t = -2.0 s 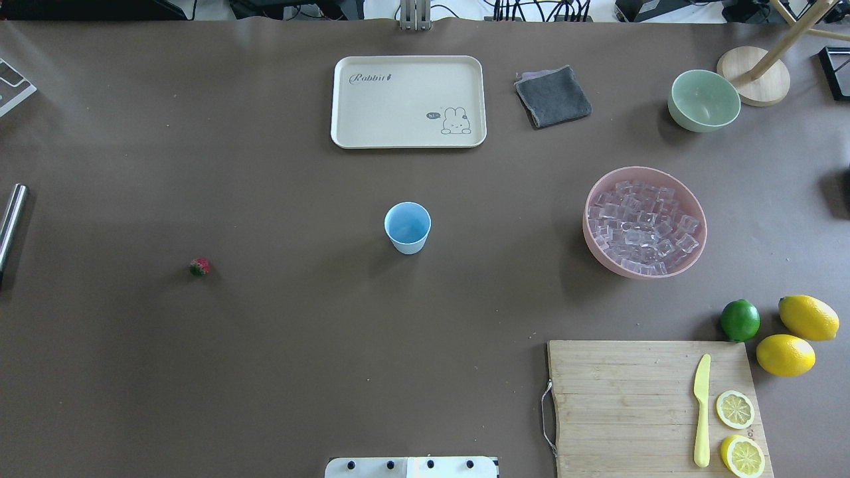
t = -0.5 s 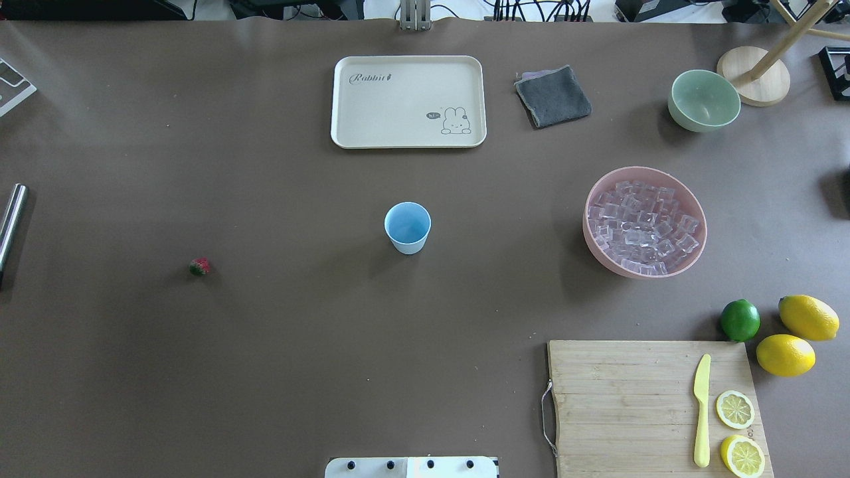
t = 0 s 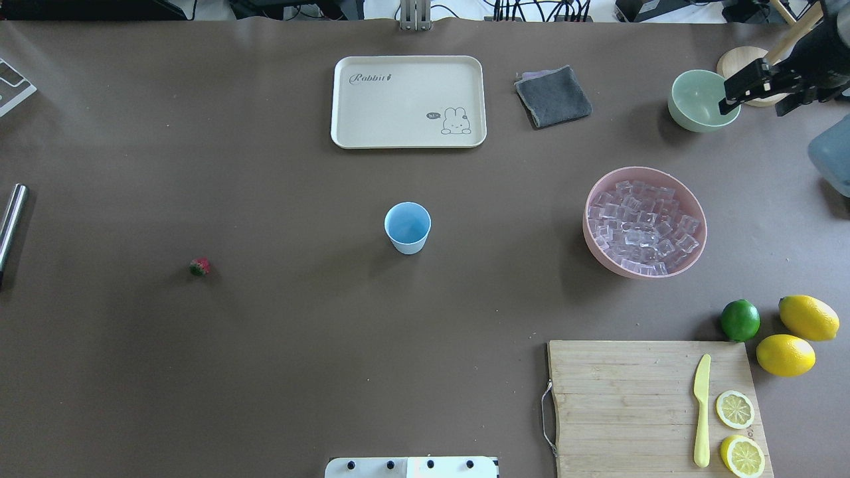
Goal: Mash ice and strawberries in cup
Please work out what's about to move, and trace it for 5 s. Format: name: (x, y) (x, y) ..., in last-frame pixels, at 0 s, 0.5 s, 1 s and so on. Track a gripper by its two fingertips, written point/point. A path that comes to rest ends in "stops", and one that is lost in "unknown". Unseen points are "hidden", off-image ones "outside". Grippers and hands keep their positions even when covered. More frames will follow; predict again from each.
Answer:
clear ice cube: (664, 230) (664, 230) (664, 230) (664, 230) (664, 230) (665, 230) (663, 222) (618, 197) (527, 192) (445, 211) (406, 232)
robot's right gripper: (705, 119)/(758, 120) (658, 180)/(708, 175) (640, 219)/(686, 209) (649, 235)/(685, 223) (646, 234)/(674, 224) (653, 235)/(678, 224) (657, 231)/(670, 226) (619, 193)/(632, 189) (471, 196)/(485, 195) (402, 212)/(416, 211) (400, 217)/(424, 216)

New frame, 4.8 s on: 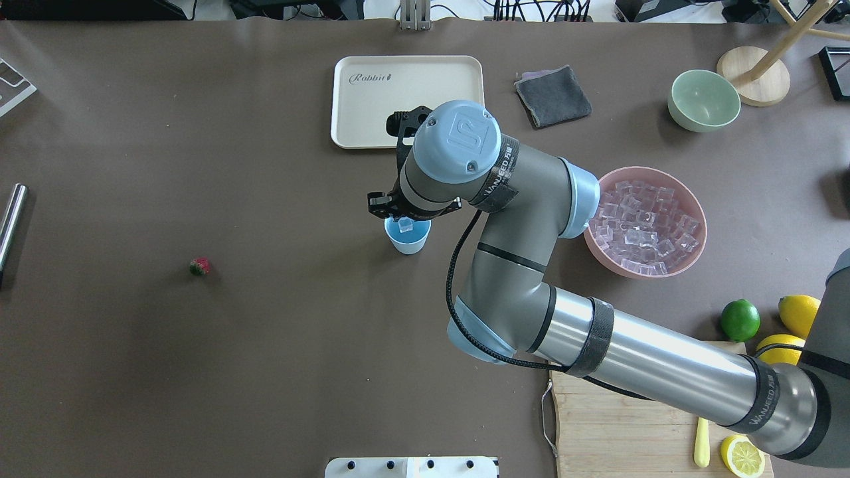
clear ice cube: (648, 254) (648, 254) (648, 254) (648, 254) (648, 254) (648, 254) (648, 254) (649, 255) (650, 252) (646, 232) (507, 224)
robot's right gripper: (398, 214)/(414, 214) (436, 219)/(478, 215) (562, 205)/(615, 198) (633, 223)/(683, 205) (645, 238)/(688, 215) (648, 244)/(677, 228) (651, 250)/(673, 237) (651, 253)/(670, 242) (652, 251)/(665, 243) (621, 207)/(636, 200) (478, 200)/(494, 197)

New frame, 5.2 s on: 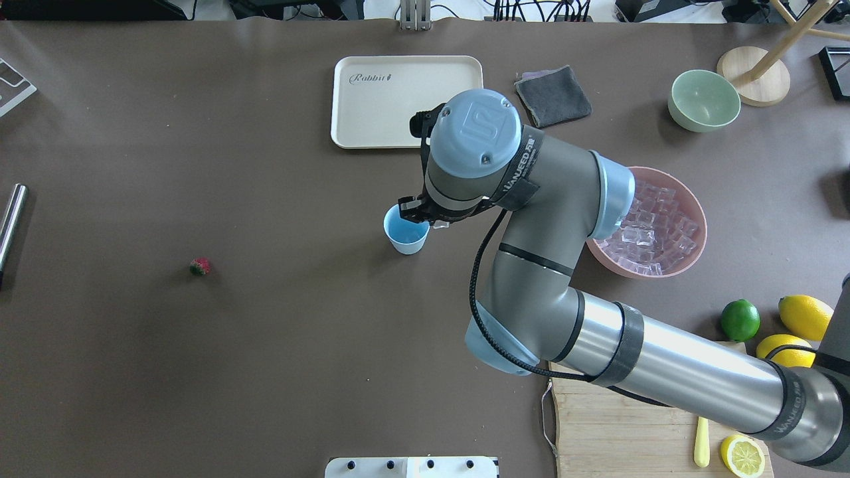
clear ice cube: (438, 223) hidden (404, 235) stops
robot's right gripper: (437, 216)/(453, 214) (398, 232)/(413, 230) (394, 218)/(427, 215) (463, 204)/(517, 200) (576, 195)/(633, 195) (618, 204)/(674, 198) (641, 202)/(686, 174) (632, 221)/(673, 190) (623, 229)/(658, 197) (625, 231)/(653, 201) (629, 239)/(655, 205)

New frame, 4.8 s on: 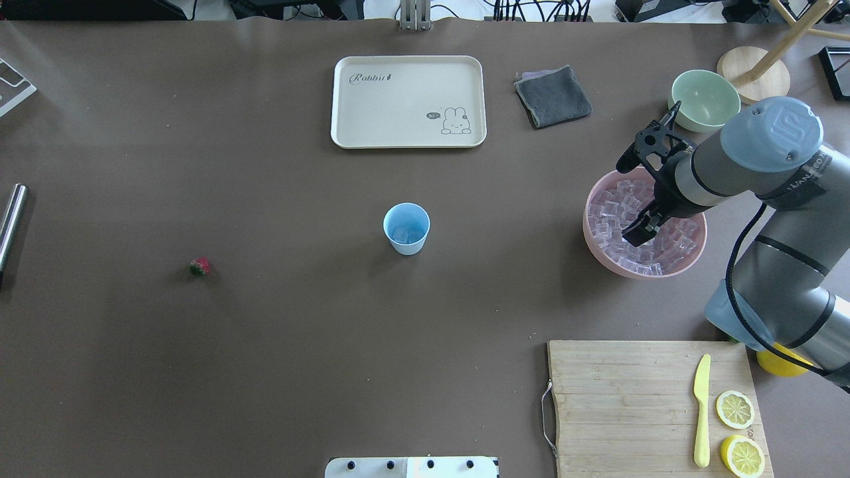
clear ice cube: (644, 238) (647, 241) (647, 241) (648, 241) (648, 240) (645, 237) (638, 230) (622, 214) (581, 205) (490, 212) (419, 222)
robot's right gripper: (628, 235)/(656, 201) (627, 238)/(648, 209) (627, 233)/(636, 220) (628, 232)/(636, 221) (625, 231)/(635, 219) (621, 231)/(632, 216) (627, 223)/(633, 214) (626, 211)/(634, 203) (552, 195)/(562, 189) (432, 207)/(444, 204) (398, 214)/(410, 211)

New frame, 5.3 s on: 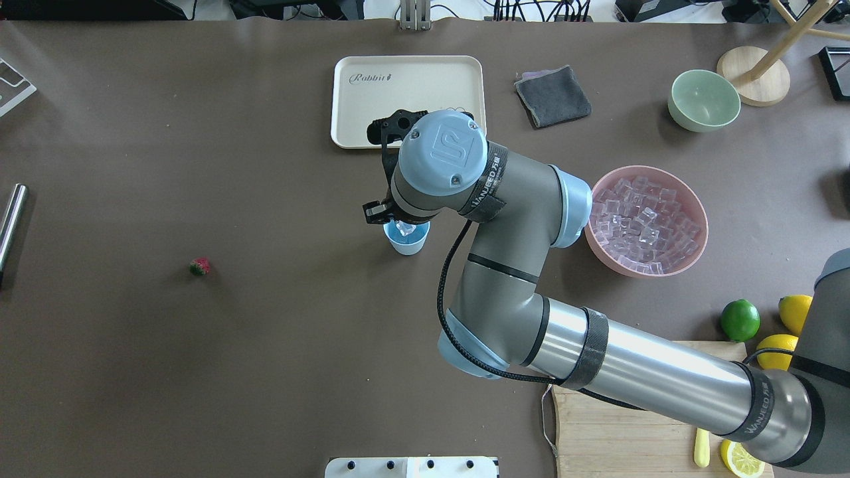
robot's left gripper: outside outside outside (71, 98)/(122, 101) (128, 113)/(178, 117) (145, 137)/(194, 143) (146, 167)/(193, 173) (158, 201)/(204, 205) (189, 232)/(235, 237) (192, 247)/(236, 254) (181, 254)/(224, 262)
robot's right gripper: (395, 216)/(407, 213) (385, 205)/(417, 198) (488, 146)/(540, 144) (720, 91)/(774, 91) outside outside outside outside outside outside outside

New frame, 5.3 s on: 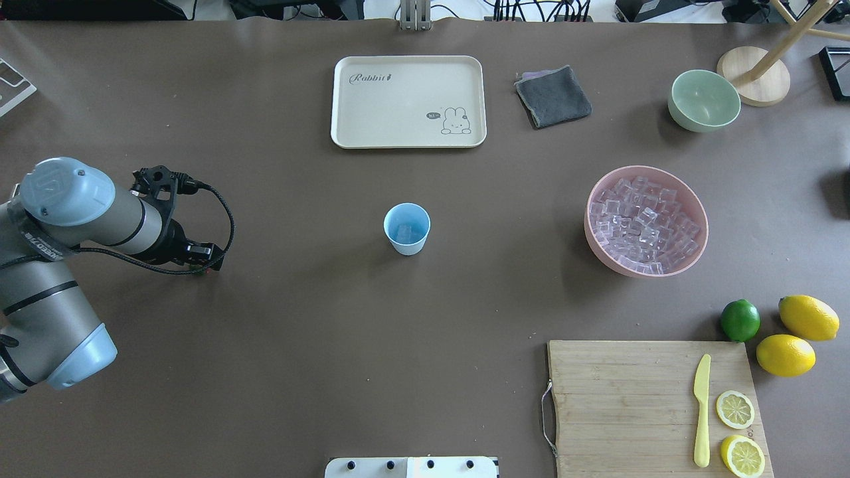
red strawberry: (199, 267) (203, 266) (253, 242) (337, 228) (398, 226) (414, 224) stops
robot's left gripper: (185, 260)/(219, 266) (199, 264)/(214, 267) (240, 242)/(256, 244) (336, 229)/(354, 226) (392, 227)/(410, 222) (401, 221)/(425, 214) (343, 222)/(393, 210) (184, 191)/(235, 188) (26, 175)/(79, 179) outside/(28, 211) outside/(13, 229)

